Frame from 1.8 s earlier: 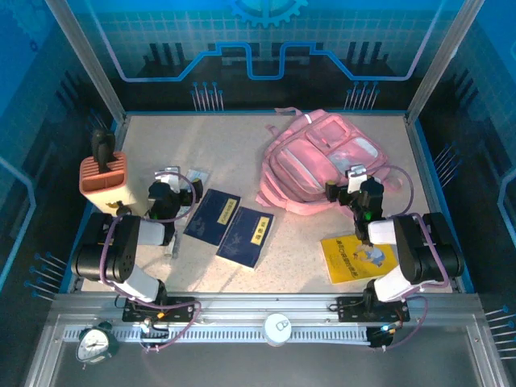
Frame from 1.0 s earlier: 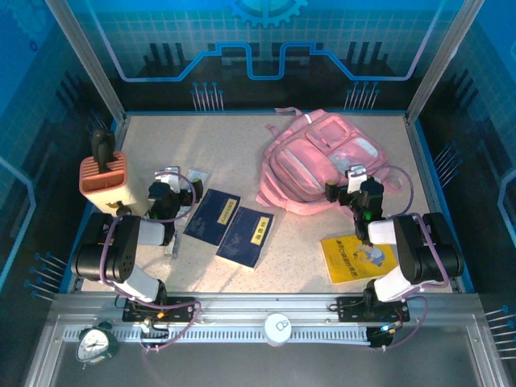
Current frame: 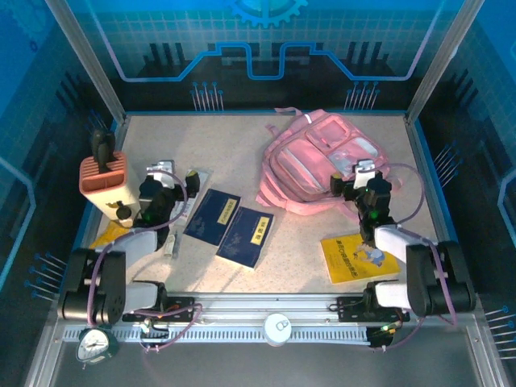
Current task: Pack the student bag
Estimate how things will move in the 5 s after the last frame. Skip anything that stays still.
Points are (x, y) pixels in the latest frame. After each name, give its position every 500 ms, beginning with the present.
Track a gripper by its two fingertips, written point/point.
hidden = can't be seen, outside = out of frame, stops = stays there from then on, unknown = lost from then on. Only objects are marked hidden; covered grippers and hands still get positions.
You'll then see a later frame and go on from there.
pink backpack: (321, 162) (321, 162) (321, 162) (319, 158) (314, 153) (313, 152) (314, 151) (312, 151) (309, 152) stops
robot's left gripper: (165, 172)/(192, 172) (168, 172)/(191, 163) (192, 185)/(212, 173) (223, 202)/(244, 195) (220, 189)/(242, 181) (250, 198)/(274, 195) (281, 200)/(305, 200) (278, 192)/(301, 190) (264, 164)/(287, 164) (282, 183)/(301, 189) (296, 208)/(311, 217)
robot's right gripper: (337, 174)/(365, 171) (355, 173)/(378, 185) (316, 196)/(339, 203) (285, 204)/(309, 208) (255, 184)/(279, 188) (320, 185)/(340, 198) (338, 189)/(350, 201) (342, 183)/(344, 186) (325, 183)/(326, 184) (325, 188)/(326, 189) (325, 187)/(326, 188)

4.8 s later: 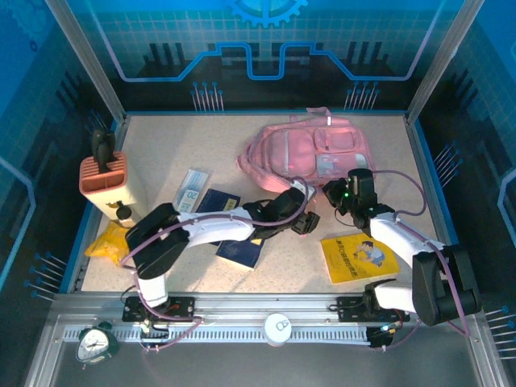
robot's left gripper: (297, 207)/(313, 216) (302, 202)/(317, 209) (309, 196)/(310, 196) (304, 196)/(304, 196) (291, 195)/(292, 196) (302, 195)/(302, 195) (303, 200)/(303, 200) (302, 203)/(302, 203) (285, 194)/(285, 194) (311, 204)/(311, 204) (312, 207)/(312, 207)
robot's right gripper: (325, 187)/(326, 188) (325, 187)/(325, 188) (325, 187)/(325, 188) (327, 188)/(328, 188) (342, 177)/(343, 177) (344, 161)/(351, 172) (313, 185)/(321, 199) (317, 190)/(317, 191) (334, 171)/(334, 172) (338, 163)/(348, 174) (317, 189)/(326, 199)

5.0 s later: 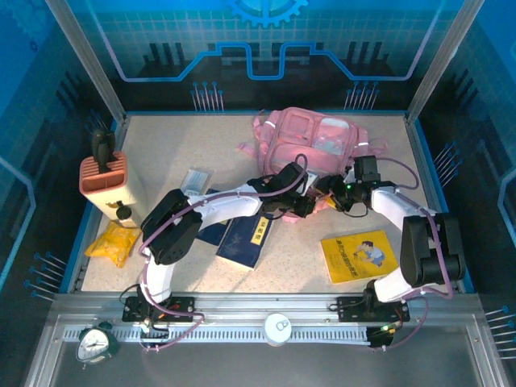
pink backpack: (309, 157) (310, 159) (309, 161) (304, 164) (304, 164) (304, 164) (304, 164) (303, 162) (299, 159) (294, 159) (286, 158)
robot's left gripper: (312, 207)/(312, 207) (300, 208)/(301, 208) (283, 204)/(283, 204) (298, 209)/(298, 209) (297, 209)/(298, 209) (298, 207)/(298, 207) (298, 207)/(299, 207) (297, 208)/(297, 208) (258, 188)/(258, 188) (245, 168)/(245, 168) (233, 177)/(245, 176)
robot's right gripper: (317, 189)/(326, 199) (332, 195)/(333, 196) (342, 174)/(347, 179) (323, 179)/(337, 188) (311, 193)/(324, 203) (314, 190)/(328, 197) (319, 201)/(336, 213) (328, 202)/(330, 203) (336, 197)/(336, 197) (306, 197)/(308, 198) (301, 189)/(317, 196)

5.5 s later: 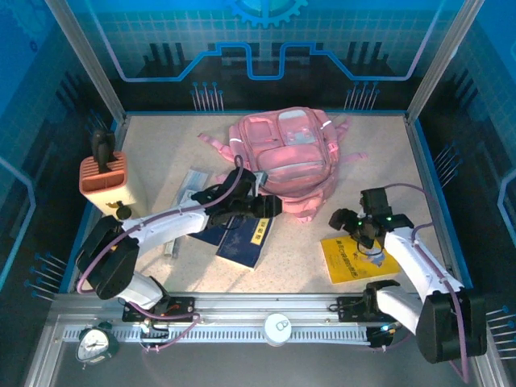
yellow picture book: (360, 256) (360, 256) (337, 244) (333, 243) (332, 243) (332, 243) (331, 243) (331, 241) (331, 240) (329, 239) (318, 218)
robot's left gripper: (266, 207)/(280, 206) (276, 215)/(290, 215) (274, 232)/(289, 232) (285, 239)/(300, 239) (300, 241)/(314, 241) (304, 243)/(313, 244) (304, 244)/(311, 244) (304, 243)/(310, 244) (304, 243)/(310, 244) (299, 241)/(311, 242) (275, 208)/(291, 207)
robot's right gripper: (334, 223)/(354, 235) (345, 218)/(363, 233) (307, 214)/(325, 222) (324, 216)/(344, 225) (336, 244)/(357, 257) (331, 242)/(351, 255) (333, 241)/(349, 253) (334, 239)/(346, 248) (338, 241)/(344, 246) (340, 239)/(340, 240) (342, 211)/(343, 211)

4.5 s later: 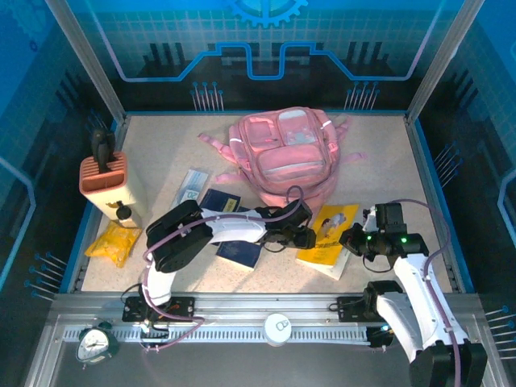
yellow picture book: (329, 239) (318, 218) (308, 197) (299, 179) (298, 178) (297, 176) (294, 170) (293, 166) (295, 168) (316, 181) (333, 192)
robot's left gripper: (300, 241)/(311, 242) (276, 209)/(293, 208) (267, 198)/(280, 191) (275, 188)/(279, 184) (274, 190)/(281, 185) (276, 185)/(277, 185) (276, 179)/(277, 178) (276, 176)/(277, 175) (273, 178)/(275, 178) (256, 186)/(270, 186) (264, 179)/(280, 188)
robot's right gripper: (340, 240)/(340, 240) (343, 213)/(343, 213) (321, 191)/(321, 192) (314, 181)/(314, 182) (312, 180)/(312, 181) (316, 184)/(316, 184) (308, 187)/(317, 197) (300, 182)/(304, 191) (303, 188)/(304, 189) (320, 196)/(321, 197) (336, 208)/(338, 209)

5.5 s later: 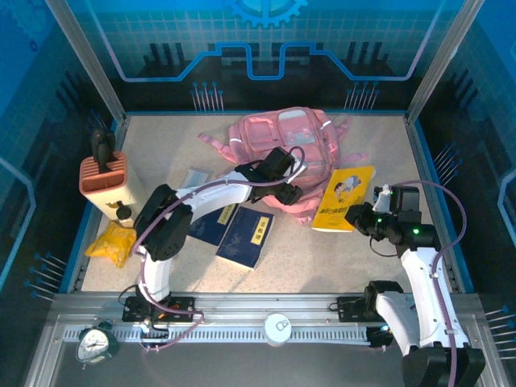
yellow picture book: (343, 199) (347, 199) (348, 199) (348, 198) (326, 182) (305, 165) (290, 156) (284, 153) (283, 148) stops
robot's left gripper: (282, 179)/(296, 193) (285, 174)/(296, 187) (291, 173)/(296, 180) (292, 164)/(293, 165) (288, 131)/(288, 132) (289, 130)/(289, 130) (287, 127)/(287, 128) (284, 127)/(285, 127) (284, 128)/(284, 128) (283, 131)/(284, 131) (282, 135)/(289, 142)
robot's right gripper: (346, 214)/(348, 216) (349, 214)/(351, 215) (350, 214)/(352, 215) (350, 213)/(352, 215) (336, 207)/(338, 209) (307, 182)/(308, 183) (288, 165)/(293, 169) (294, 174)/(306, 178) (288, 183)/(291, 184) (297, 174)/(309, 176) (303, 185)/(327, 185)

